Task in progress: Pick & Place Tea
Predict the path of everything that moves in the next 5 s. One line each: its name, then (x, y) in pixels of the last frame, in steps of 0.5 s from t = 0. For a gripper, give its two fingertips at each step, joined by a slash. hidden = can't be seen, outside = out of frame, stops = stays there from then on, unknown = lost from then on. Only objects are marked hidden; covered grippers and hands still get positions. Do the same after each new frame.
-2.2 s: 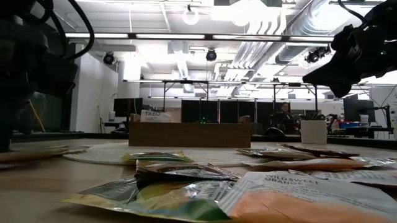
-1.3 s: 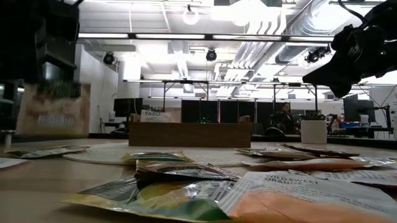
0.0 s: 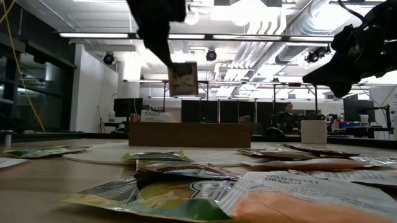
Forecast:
beige and dark green tea packet: (183, 79) (191, 94) (193, 106) (192, 115) (193, 123) (193, 124) (193, 132) stops
robot's left gripper: (172, 61)/(172, 61) (181, 78)/(181, 78) (180, 85)/(180, 85) (181, 94)/(181, 94) (180, 103)/(180, 103) (179, 104)/(180, 103) (162, 81)/(161, 76) (121, 70)/(119, 59) (71, 95)/(72, 82) (46, 119)/(51, 108) (34, 135)/(44, 117)

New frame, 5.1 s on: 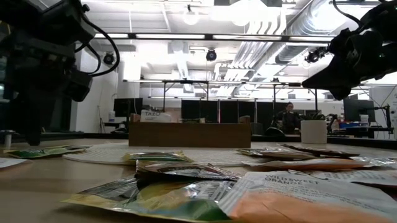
yellow-green tea packet: (48, 152) (48, 152) (48, 152) (48, 152) (47, 152) (44, 152) (47, 151) (48, 150) (62, 144) (96, 123) (148, 80)
robot's left gripper: (36, 136)/(48, 117) (49, 142)/(63, 123) (55, 144)/(69, 121) (54, 145)/(68, 122) (49, 143)/(60, 126) (50, 141)/(57, 130) (54, 137)/(56, 134) (52, 135)/(52, 135) (69, 124)/(69, 124) (99, 95)/(99, 95) (145, 57)/(145, 57)

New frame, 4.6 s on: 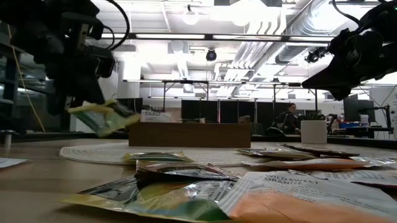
yellow-green tea packet: (104, 118) (159, 70) (176, 46) (190, 34) (192, 32) (193, 30) (192, 29) (196, 40) (209, 65) (221, 90) (227, 104)
robot's left gripper: (105, 93)/(105, 93) (148, 54)/(148, 54) (165, 31)/(165, 31) (179, 19)/(179, 19) (181, 17)/(181, 17) (181, 17)/(181, 17) (181, 16)/(181, 16) (180, 21)/(181, 18) (167, 30)/(169, 11) (157, 24)/outside (157, 25)/outside
robot's right gripper: (303, 85)/(303, 86) (301, 79)/(301, 80) (295, 35)/(295, 37) (258, 14)/(256, 26) (209, 7)/(210, 20) (196, 11)/(197, 24) (197, 18)/(197, 19) (198, 22)/(198, 22) (211, 53)/(211, 53) (225, 83)/(225, 83) (228, 93)/(228, 93)

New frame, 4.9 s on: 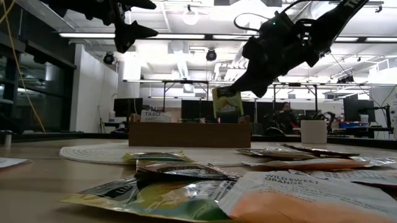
yellow-green tea packet: (228, 102) (225, 112) (224, 122) (225, 128) stops
robot's left gripper: (157, 25)/outside (157, 26)/outside (155, 31)/(154, 6) (138, 47)/(137, 21) (105, 66)/(109, 40) (21, 98)/(51, 74) outside/(6, 84) outside outside outside/(13, 140) (10, 154)/(24, 145)
robot's right gripper: (228, 90)/(228, 90) (225, 107)/(225, 107) (223, 106)/(223, 108) (223, 88)/(222, 93) (241, 24)/(240, 31) (263, 8)/(261, 17) (264, 9)/(261, 17) (268, 2)/(265, 11) outside/(266, 9) stops

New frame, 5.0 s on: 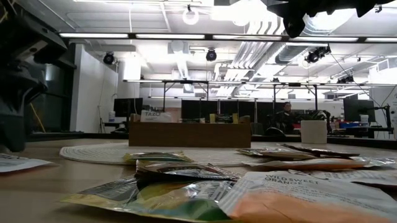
white and orange Tazo tea packet: (8, 164) (10, 166) (16, 162) (57, 104) (103, 71) (146, 65) (175, 59) (183, 55) (168, 65) (154, 80) (155, 97)
robot's left gripper: (10, 154)/(24, 145) (12, 151)/(13, 150) (26, 134)/(27, 134) (72, 63)/(72, 63) (112, 17)/(112, 17) (144, 33)/(144, 33) (179, 29)/(179, 29) (179, 23)/(179, 23) (161, 38)/(161, 38) (147, 53)/(147, 53) (150, 66)/(150, 66)
robot's right gripper: outside/(266, 7) outside/(266, 7) outside/(266, 8) outside/(266, 8) (268, 0)/(265, 10) (268, 1)/(265, 11) (266, 4)/(264, 13) (266, 3)/(264, 13) (264, 7)/(263, 16) (263, 9)/(263, 18) (263, 10)/(263, 19)

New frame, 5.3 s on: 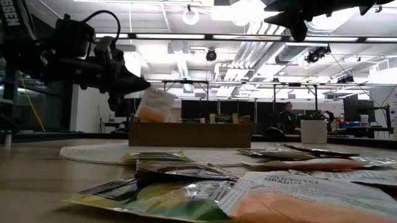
white and orange Tazo tea packet: (155, 107) (161, 116) (163, 128) (161, 124) stops
robot's left gripper: (152, 78)/(152, 78) (157, 92)/(157, 92) (155, 104)/(155, 104) (155, 102)/(156, 98) (158, 88)/(160, 76) (153, 55)/(151, 43) (149, 52)/(147, 40) (150, 50)/(148, 36) (141, 57)/(138, 42) (141, 61)/(139, 45) (144, 60)/(142, 45)
robot's right gripper: (263, 10)/(263, 19) (263, 10)/(263, 19) (263, 10)/(263, 19) (263, 10)/(263, 19) (264, 13)/(263, 21) (266, 27)/(265, 37) (284, 38)/(281, 48) (298, 78)/(293, 88) (310, 105)/(304, 114) (322, 127)/(315, 134) (318, 130)/(312, 136)

